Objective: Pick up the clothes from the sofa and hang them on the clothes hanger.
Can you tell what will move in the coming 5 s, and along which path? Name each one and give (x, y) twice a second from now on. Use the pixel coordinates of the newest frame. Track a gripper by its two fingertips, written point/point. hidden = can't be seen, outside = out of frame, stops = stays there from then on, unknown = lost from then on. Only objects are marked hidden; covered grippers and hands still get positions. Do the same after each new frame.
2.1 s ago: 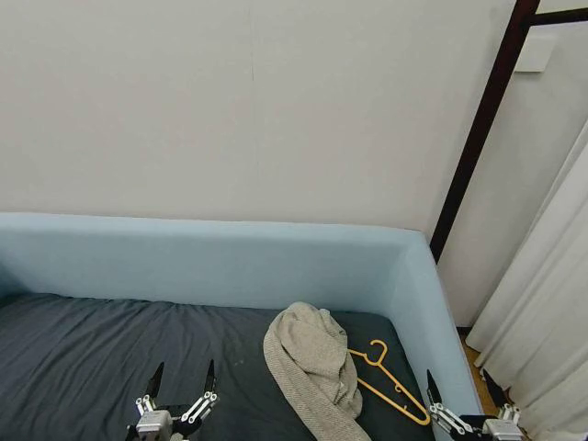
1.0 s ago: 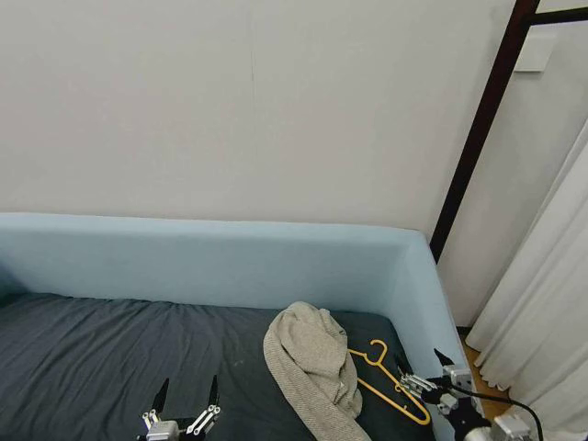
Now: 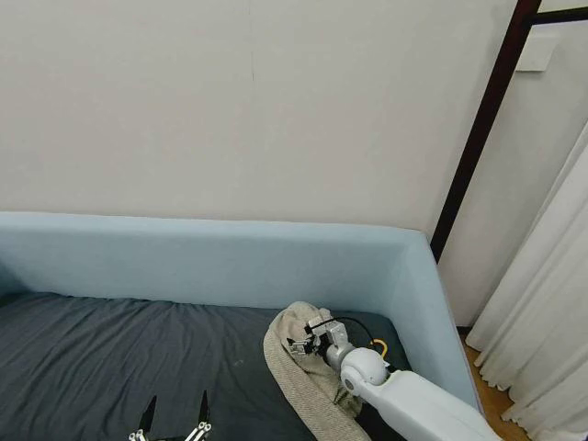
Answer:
beige tweed jacket: (314, 369) (314, 369) (314, 369) (313, 368) (285, 346) (239, 310) (274, 360) (298, 377) (314, 381) stops
robot's left gripper: (156, 400)/(202, 394) (153, 402)/(199, 394) (151, 403)/(196, 393) (149, 404)/(195, 393) (143, 404)/(189, 392) (132, 410)/(179, 394) (145, 418)/(190, 402) (155, 417)/(199, 403) (150, 414)/(194, 402) stops
robot's right gripper: (314, 325)/(290, 337) (311, 321)/(292, 332) (309, 327)/(302, 332) (305, 330)/(305, 330) (272, 276)/(272, 276) (231, 227)/(231, 227) (336, 358)/(336, 358) (381, 370)/(381, 371) (398, 351)/(383, 358) (341, 336)/(314, 350) (292, 353)/(267, 365)

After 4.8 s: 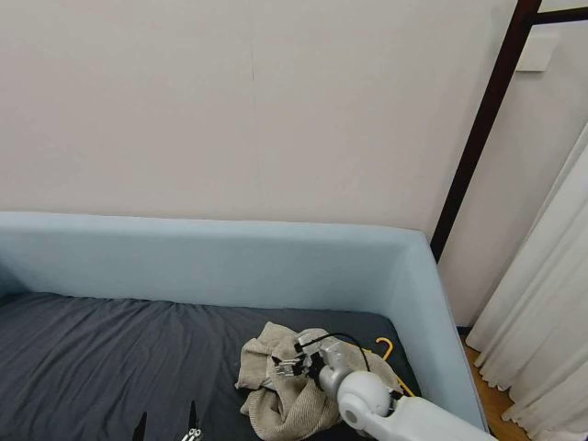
beige tweed jacket: (314, 381) (314, 381) (314, 381) (314, 379) (314, 379) (313, 378) (312, 378) (312, 378) (312, 378) (304, 361) (294, 339)
robot's left gripper: (147, 416)/(191, 404) (150, 418)/(193, 405) (150, 417)/(193, 406) (148, 406)/(190, 396) (169, 339)/(201, 343) (228, 334)/(249, 354) (241, 341)/(258, 363) (253, 342)/(262, 352) (257, 349)/(257, 350) (236, 317)/(237, 317) (195, 256)/(196, 256)
robot's right gripper: (301, 343)/(274, 357) (291, 357)/(272, 365) (280, 361)/(276, 363) (287, 349)/(287, 350) (313, 344)/(313, 344) (337, 348)/(336, 348) (338, 348)/(338, 348) (339, 350)/(339, 350) (343, 351)/(343, 351) (349, 332)/(348, 332) (348, 284)/(348, 284)

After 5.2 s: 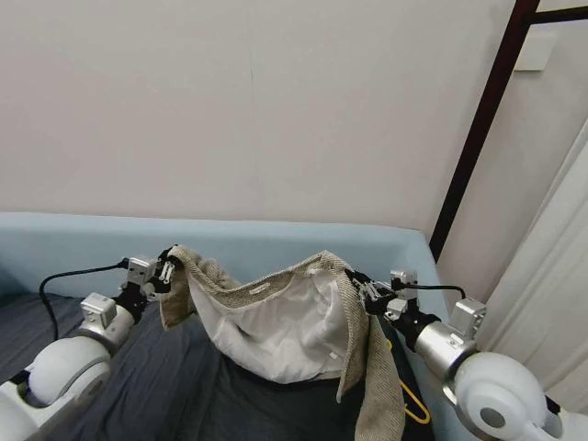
beige tweed jacket: (289, 331) (266, 367) (264, 379) (268, 385) (268, 387) stops
orange plastic clothes hanger: (378, 376) (378, 376) (378, 376) (378, 376) (378, 376) (378, 376) (378, 376) (378, 376) (376, 367) (375, 358) (370, 345)
robot's left gripper: (180, 248)/(181, 249) (126, 272)/(128, 272) (160, 318)/(161, 318) (186, 315)/(187, 315) (187, 318)/(188, 318) (185, 325)/(185, 325) (182, 328)/(183, 328) (185, 330)/(185, 330) (182, 333)/(183, 333) stops
robot's right gripper: (349, 271)/(349, 271) (350, 279)/(350, 279) (354, 309)/(354, 309) (343, 328)/(343, 328) (355, 355)/(345, 356) (395, 349)/(370, 351) (386, 347)/(361, 350) (396, 357)/(372, 362) (396, 368)/(382, 371) (390, 371)/(388, 372) (388, 341)/(386, 341)

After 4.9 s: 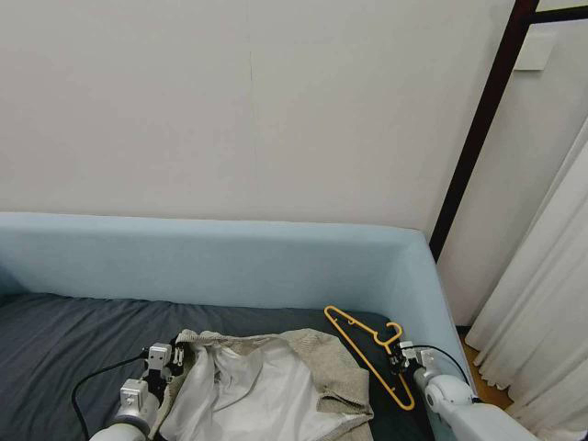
beige tweed jacket: (268, 390) (268, 390) (270, 390) (272, 390) (273, 389) (271, 387) (271, 384) stops
orange plastic clothes hanger: (374, 351) (352, 321) (331, 334) (310, 358) (295, 367) (292, 356) (293, 349) (299, 345) (304, 342) (303, 340) (296, 339)
robot's left gripper: (182, 335)/(182, 336) (186, 335)/(186, 335) (193, 330)/(193, 330) (207, 329)/(208, 329) (221, 335)/(222, 336) (251, 321)/(251, 321) (278, 326)/(278, 326) (304, 354)/(305, 354) (273, 362)/(278, 364) (250, 335)/(273, 350) (242, 288)/(263, 317)
robot's right gripper: (390, 351)/(389, 351) (371, 311)/(369, 312) (371, 327)/(370, 328) (347, 370)/(346, 371) (323, 368)/(322, 370) (319, 352)/(318, 353) (322, 345)/(321, 346) (327, 341)/(326, 342) (334, 336)/(333, 337) (336, 335)/(335, 336) (328, 333)/(327, 335)

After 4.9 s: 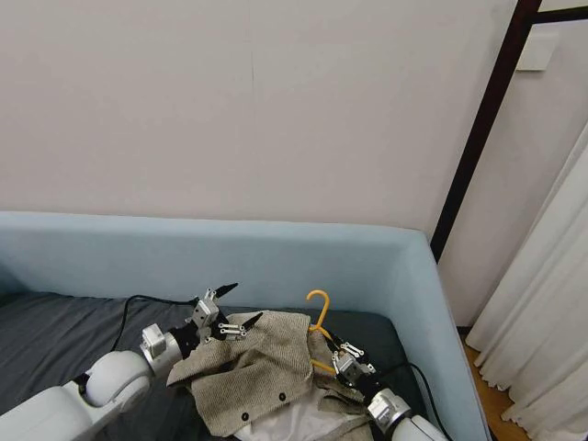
beige tweed jacket: (271, 379) (271, 380) (270, 381) (269, 381) (268, 380) (267, 379) (265, 379) (264, 380) (262, 380) (261, 383) (260, 386)
orange plastic clothes hanger: (296, 339) (295, 339) (294, 340) (291, 335) (287, 326) (284, 317) (279, 317) (274, 320) (269, 323) (265, 330) (260, 338)
robot's left gripper: (235, 288)/(259, 314) (272, 290)/(282, 322) (277, 308)/(282, 334) (276, 331)/(276, 338) (268, 336)/(268, 340) (256, 319)/(257, 323) (246, 322)/(248, 325) (239, 328)/(240, 331) (238, 329)/(239, 332) (231, 330)/(233, 333) (225, 330)/(226, 334)
robot's right gripper: (329, 334)/(328, 335) (336, 331)/(334, 333) (331, 332)/(329, 333) (326, 333)/(325, 334) (323, 331)/(320, 334) (346, 335)/(329, 353) (343, 369)/(322, 397) (335, 366)/(316, 392) (342, 368)/(330, 383) (335, 369)/(334, 370) (346, 345)/(345, 345)

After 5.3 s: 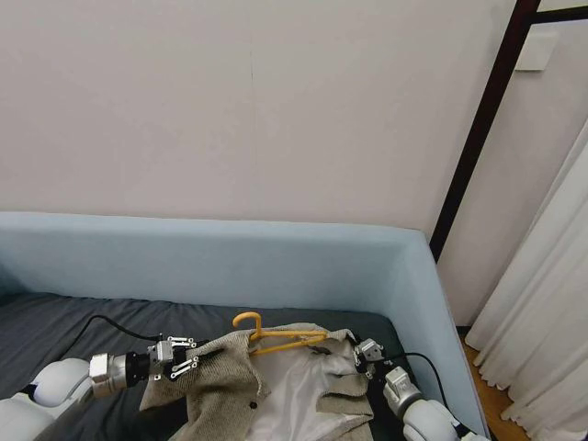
beige tweed jacket: (259, 388) (262, 383) (275, 376) (288, 354) (293, 323) (285, 307) (264, 303) (249, 308) (265, 313) (290, 326) (318, 333)
orange plastic clothes hanger: (257, 343) (258, 343) (281, 331) (304, 297) (309, 259) (296, 245) (280, 243) (272, 245) (285, 250) (315, 263) (340, 277)
robot's left gripper: (219, 344)/(220, 348) (219, 344)/(220, 348) (242, 332)/(243, 336) (271, 303)/(273, 306) (275, 261)/(277, 264) (265, 243)/(267, 246) (227, 247)/(230, 250) (227, 250)/(229, 254) (239, 258)/(240, 262) (273, 261)/(274, 265) (296, 271)/(296, 275)
robot's right gripper: (349, 334)/(349, 334) (353, 314)/(353, 314) (346, 306)/(346, 306) (353, 291)/(352, 291) (336, 305)/(336, 305) (325, 317)/(325, 318) (301, 344)/(301, 345) (314, 335)/(301, 350) (379, 279)/(352, 309) (399, 251)/(379, 289) (404, 267)/(393, 302)

